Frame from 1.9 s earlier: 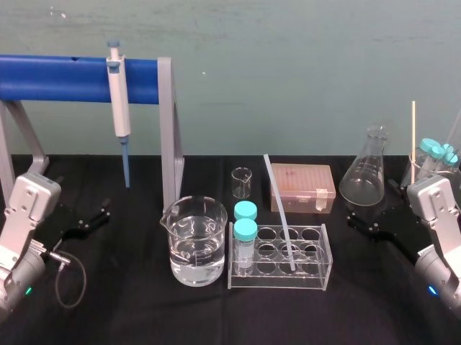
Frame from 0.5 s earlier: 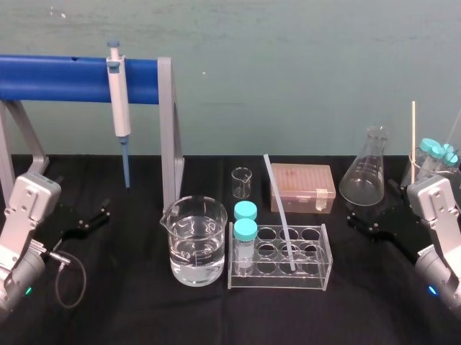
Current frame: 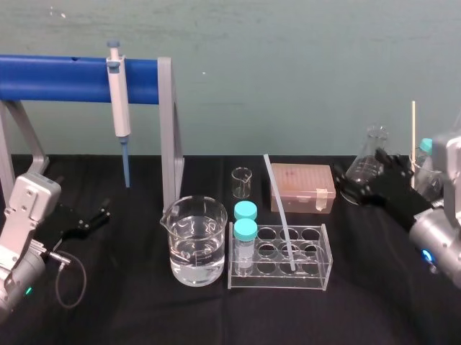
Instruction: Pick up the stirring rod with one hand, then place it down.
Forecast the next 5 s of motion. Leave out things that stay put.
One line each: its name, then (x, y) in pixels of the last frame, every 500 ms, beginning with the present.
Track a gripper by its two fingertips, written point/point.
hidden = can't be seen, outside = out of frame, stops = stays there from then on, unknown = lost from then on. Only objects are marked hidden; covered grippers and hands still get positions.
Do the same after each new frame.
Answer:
white plastic stirring rod: (280, 212) (280, 212) (280, 212) (280, 212) (280, 212) (280, 209) (280, 203) (280, 196) (286, 176) (302, 137) (313, 128)
right gripper: (336, 170)/(379, 152) (266, 140)/(302, 124) (250, 162)/(287, 146) (243, 179)/(281, 163) (245, 186)/(278, 171) (251, 181)/(276, 169) (258, 172)/(277, 164) (264, 164)/(277, 159) (276, 143)/(285, 140) (294, 105)/(303, 101) (307, 93)/(316, 90)

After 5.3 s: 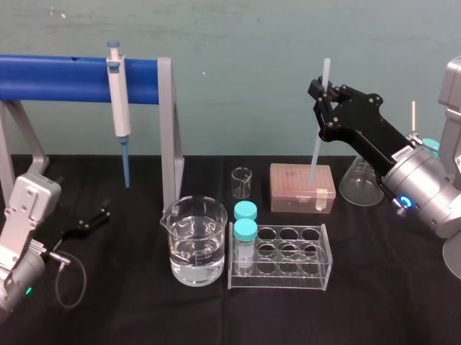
white plastic stirring rod: (320, 122) (319, 125) (316, 127) (314, 130) (310, 134) (307, 138) (303, 150) (297, 167) (291, 184) (289, 193) (287, 201)
right gripper: (315, 86)/(324, 83) (313, 90)/(323, 86) (310, 93)/(320, 88) (307, 96)/(316, 92) (304, 100)/(313, 96) (300, 105)/(310, 100) (295, 118)/(304, 113) (289, 137)/(298, 132) (282, 156)/(291, 151) (280, 166)/(289, 162) (279, 173)/(287, 170)

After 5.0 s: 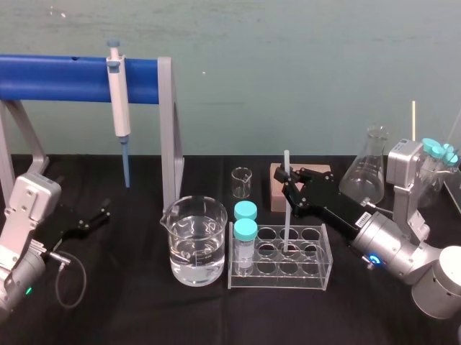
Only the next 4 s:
white plastic stirring rod: (287, 201) (286, 205) (286, 207) (286, 208) (295, 207) (298, 209) (303, 213) stops
right gripper: (279, 173)/(287, 170) (278, 177)/(287, 172) (277, 178)/(286, 175) (269, 183)/(288, 168) (264, 187)/(292, 165) (271, 190)/(304, 169) (291, 197)/(328, 183) (324, 215)/(363, 204) (356, 201)/(402, 187)

